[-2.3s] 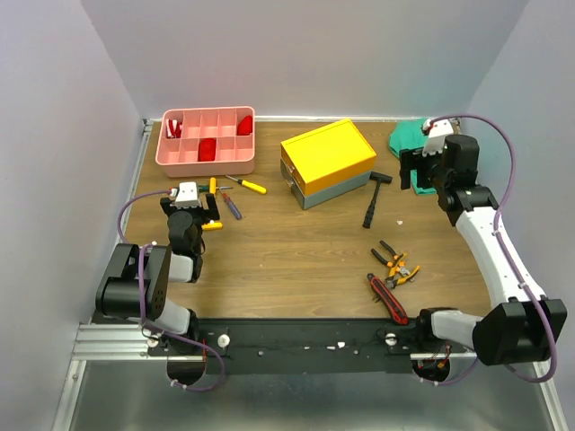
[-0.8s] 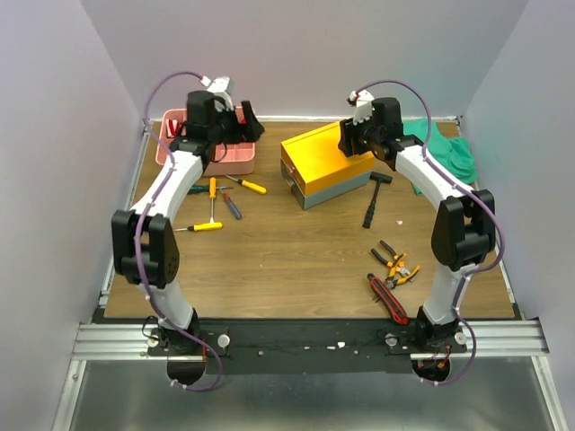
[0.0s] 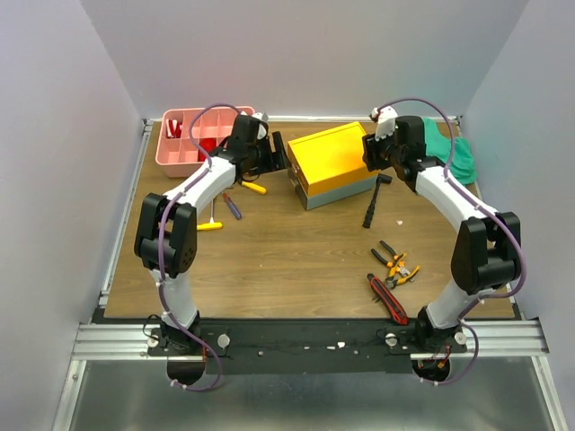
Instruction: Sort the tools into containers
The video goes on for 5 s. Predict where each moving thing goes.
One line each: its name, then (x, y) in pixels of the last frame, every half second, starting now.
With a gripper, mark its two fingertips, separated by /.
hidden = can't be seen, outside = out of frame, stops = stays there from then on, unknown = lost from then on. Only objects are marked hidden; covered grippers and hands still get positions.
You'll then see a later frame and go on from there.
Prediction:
clear drawer of the yellow section: (330, 164) (322, 165) (306, 168) (295, 170) stops
yellow-handled screwdriver: (200, 227) (200, 227) (200, 227) (200, 227) (200, 227) (200, 227) (211, 203) (237, 170) (278, 151) (290, 162) (292, 171)
robot's left gripper: (270, 169)/(290, 165) (276, 172)/(297, 168) (245, 180)/(268, 176) (207, 165)/(233, 178) (214, 213)/(218, 230) (213, 216)/(216, 228) (212, 226)/(213, 230) (242, 146)/(243, 149) (294, 137)/(296, 138) (276, 120)/(291, 124) (219, 168)/(233, 172)
robot's right gripper: (364, 159)/(379, 152) (364, 159)/(382, 151) (365, 159)/(385, 151) (365, 159)/(386, 150) (365, 163)/(389, 152) (366, 168)/(390, 156) (365, 164)/(389, 151) (366, 154)/(390, 141) (365, 165)/(389, 152) (366, 169)/(391, 155) (365, 172)/(389, 158)

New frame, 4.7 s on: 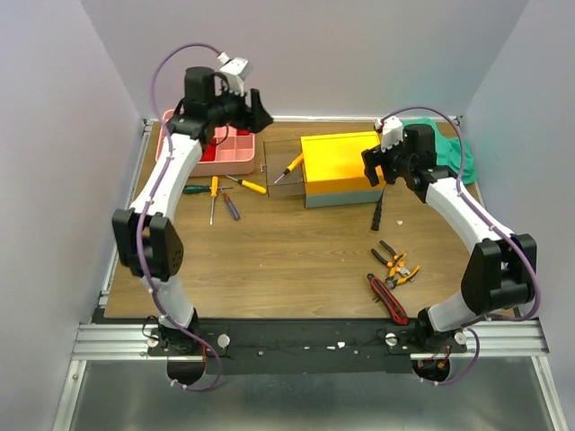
orange-handled screwdriver: (213, 199) (213, 199) (214, 201) (220, 182) (277, 153) (286, 163) (284, 170) stops
blue and red screwdriver: (228, 202) (228, 202) (230, 202) (229, 201) (228, 201) (228, 201) (228, 201) (228, 201) (226, 202) (261, 169) (285, 163)
robot's left gripper: (253, 113)/(271, 120) (214, 180)/(226, 184) (210, 187)/(220, 191) (222, 181)/(222, 181) (286, 133)/(286, 133) (288, 140)/(297, 142) (238, 143)/(254, 145) (220, 197)/(234, 197) (225, 202)/(227, 202) (257, 151)/(260, 151) (280, 155)/(289, 156)
robot's right gripper: (366, 171)/(390, 158) (365, 172)/(389, 158) (365, 172)/(389, 159) (365, 172)/(389, 159) (365, 172)/(389, 159) (366, 183)/(389, 169) stops

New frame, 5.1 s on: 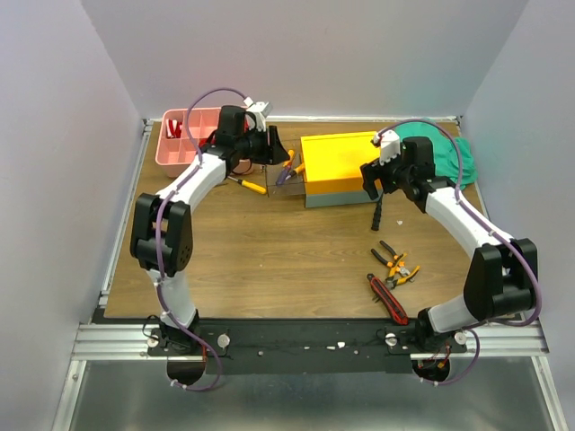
yellow-handled screwdriver: (293, 173) (305, 178) stops
robot's left gripper: (278, 155)/(289, 156) (214, 152)/(229, 161) (200, 170)/(205, 185) (193, 190)/(197, 202) (187, 182)/(191, 195) (188, 180)/(192, 195) (189, 185)/(193, 195) (190, 180)/(195, 196) (189, 169)/(194, 185) (190, 176)/(195, 191) (190, 179)/(193, 188)

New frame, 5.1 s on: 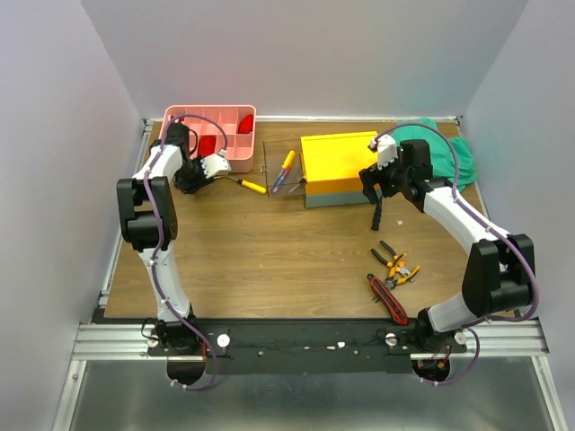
green-handled screwdriver: (201, 182) (199, 185) (199, 187) (241, 144) (271, 137) (279, 153) (288, 172) (296, 175) stops
robot's left gripper: (191, 184)/(194, 193) (192, 182)/(197, 195) (189, 189)/(192, 196) (226, 158)/(226, 158) (276, 139)/(276, 139) (276, 159)/(280, 160) (251, 132)/(265, 142) (232, 162)/(234, 179) (252, 177)/(249, 193) (256, 171)/(253, 186) (253, 177)/(252, 191)
robot's right gripper: (364, 191)/(387, 176) (364, 193)/(386, 178) (364, 193)/(386, 178) (364, 195)/(386, 180) (364, 196)/(386, 180) (365, 199)/(386, 184) (363, 201)/(384, 186) (363, 201)/(384, 186) (365, 207)/(386, 191) stops

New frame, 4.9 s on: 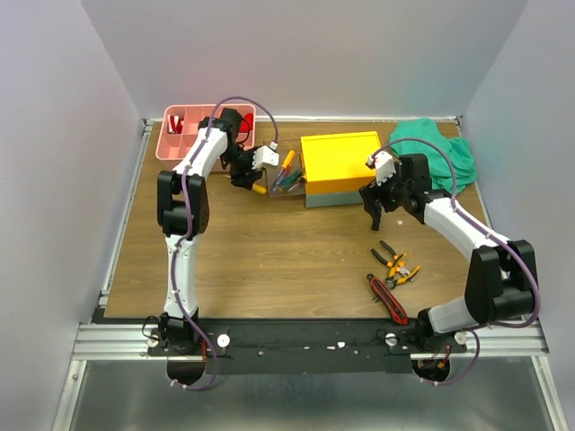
yellow-handled screwdriver: (247, 184) (247, 184) (244, 192) (240, 202) (236, 209) (237, 207) (238, 197) (257, 149) (286, 149) (288, 168) (286, 171)
robot's left gripper: (253, 175)/(252, 189) (254, 182)/(255, 197) (248, 190)/(248, 193) (241, 193)/(241, 194) (240, 200)/(240, 212) (240, 207)/(240, 213) (233, 211)/(233, 212) (265, 141)/(266, 143) (290, 139)/(291, 140) (280, 150)/(290, 152) (244, 123)/(258, 126)
robot's right gripper: (366, 207)/(387, 191) (366, 207)/(387, 191) (366, 207)/(387, 191) (366, 209)/(387, 193) (366, 211)/(387, 195) (367, 212)/(388, 195) (367, 212)/(388, 195) (366, 210)/(387, 193) (367, 210)/(387, 192) (367, 209)/(388, 192) (365, 178)/(389, 163)

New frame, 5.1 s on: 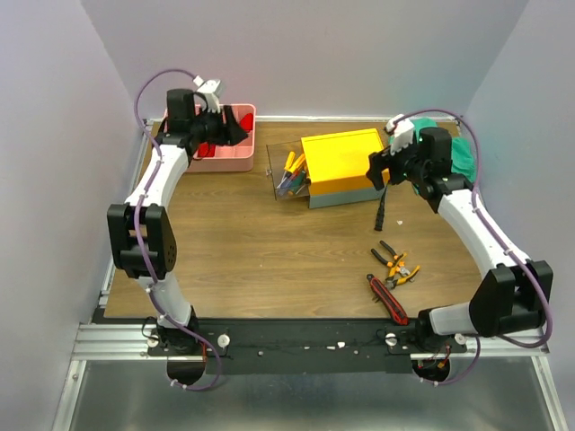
clear drawer of the yellow section: (304, 168) (308, 168) (325, 167) (341, 166) stops
clear drawer of the grey section: (343, 179) (343, 179) (343, 179) (342, 179) (340, 179) (339, 179) (339, 179) (329, 181) (305, 187) stops
robot's left gripper: (237, 132)/(249, 134) (255, 167)/(255, 167) (287, 176)/(287, 176) (311, 187)/(311, 187) (294, 186)/(303, 192) (281, 183)/(293, 185) (285, 183)/(300, 181) (274, 188)/(292, 186) (245, 193)/(269, 192) (250, 155)/(274, 159) (249, 159)/(273, 163)
robot's right gripper: (368, 173)/(393, 158) (419, 139)/(421, 138) (394, 138)/(395, 138) (370, 136)/(370, 136) (374, 133)/(391, 127) (382, 125)/(405, 116) (371, 142)/(392, 132) (360, 149)/(379, 137) (362, 156)/(382, 143) (382, 239)/(385, 215) (372, 268)/(366, 252)

